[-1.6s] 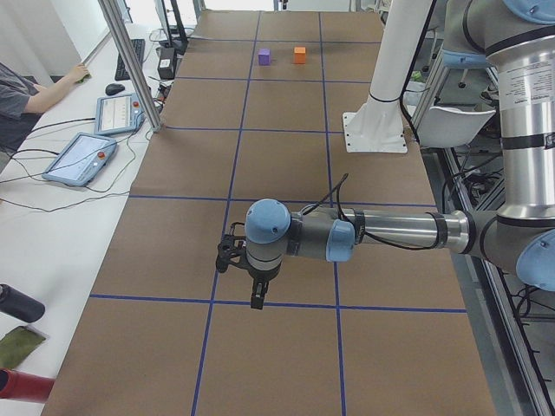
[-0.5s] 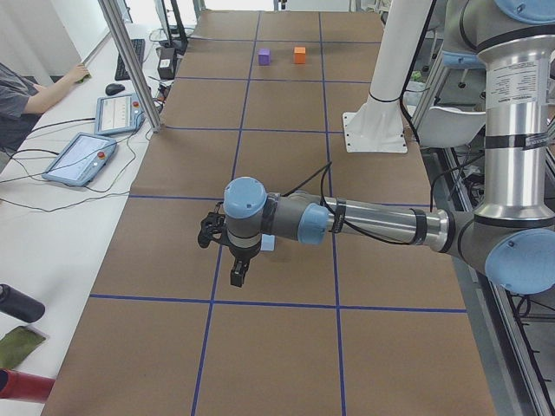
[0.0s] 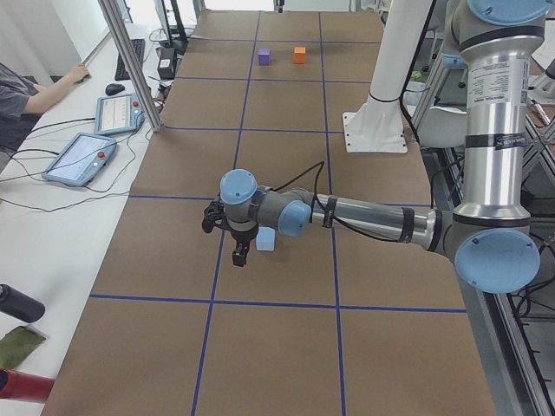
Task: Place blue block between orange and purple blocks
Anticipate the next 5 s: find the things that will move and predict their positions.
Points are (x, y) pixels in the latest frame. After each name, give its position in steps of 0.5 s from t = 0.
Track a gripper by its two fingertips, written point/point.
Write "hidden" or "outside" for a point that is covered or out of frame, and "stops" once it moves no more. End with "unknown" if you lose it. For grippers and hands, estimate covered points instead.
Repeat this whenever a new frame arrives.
light blue block: (265, 239) (265, 239) (265, 239) (262, 221) (256, 190) (252, 162) (262, 146) (271, 131) (277, 122) hidden hidden
robot's left gripper: (242, 263)/(251, 237) (257, 244)/(261, 221) (264, 249)/(267, 227) (266, 247)/(269, 232) (256, 215)/(259, 203) (261, 156)/(261, 146) (280, 134)/(280, 126) (281, 128)/(281, 121) (275, 121)/(275, 108) (263, 134)/(266, 119) (242, 183)/(251, 166)
robot's right gripper: (280, 14)/(278, 8) (280, 16)/(277, 9) (280, 16)/(277, 9) (280, 16)/(277, 9) (280, 16)/(277, 9) (280, 16)/(277, 9) (280, 16)/(277, 9) (280, 16)/(277, 9) (279, 16)/(277, 9) (274, 27)/(273, 21) (275, 64)/(276, 57)

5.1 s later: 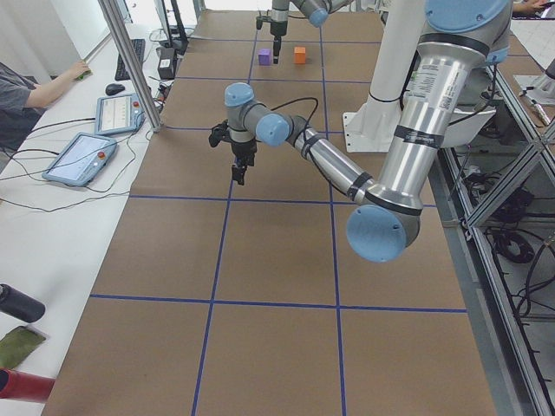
light blue block: hidden hidden (277, 123) (277, 123) (275, 119) (267, 99) (268, 71) (270, 50) (276, 53) (281, 55) (282, 55)
robot's left gripper: (236, 198)/(247, 180) (224, 265)/(240, 240) (232, 297)/(247, 268) (234, 299)/(249, 270) (244, 309)/(257, 278) (244, 311)/(256, 280) (243, 305)/(254, 274) (244, 302)/(254, 271) stops
robot's right gripper: (277, 76)/(278, 68) (276, 108)/(278, 97) (276, 123)/(277, 111) (278, 130)/(278, 118) (277, 128)/(277, 120) (267, 101)/(267, 95) (263, 67)/(262, 61) (275, 53)/(274, 48) (281, 53)/(281, 48) (282, 59)/(283, 54) (282, 57)/(282, 49)

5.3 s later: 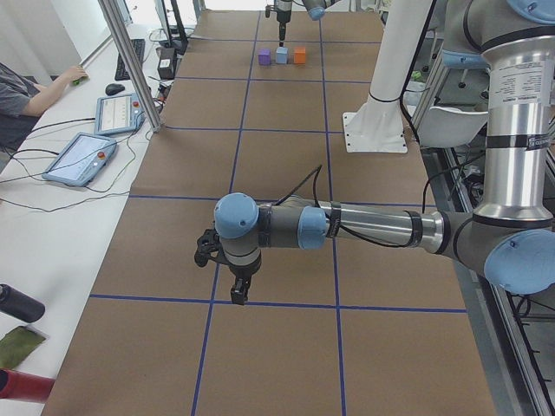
robot's right gripper: (281, 48)/(280, 41) (279, 19)/(277, 12) (285, 10)/(282, 3) stops

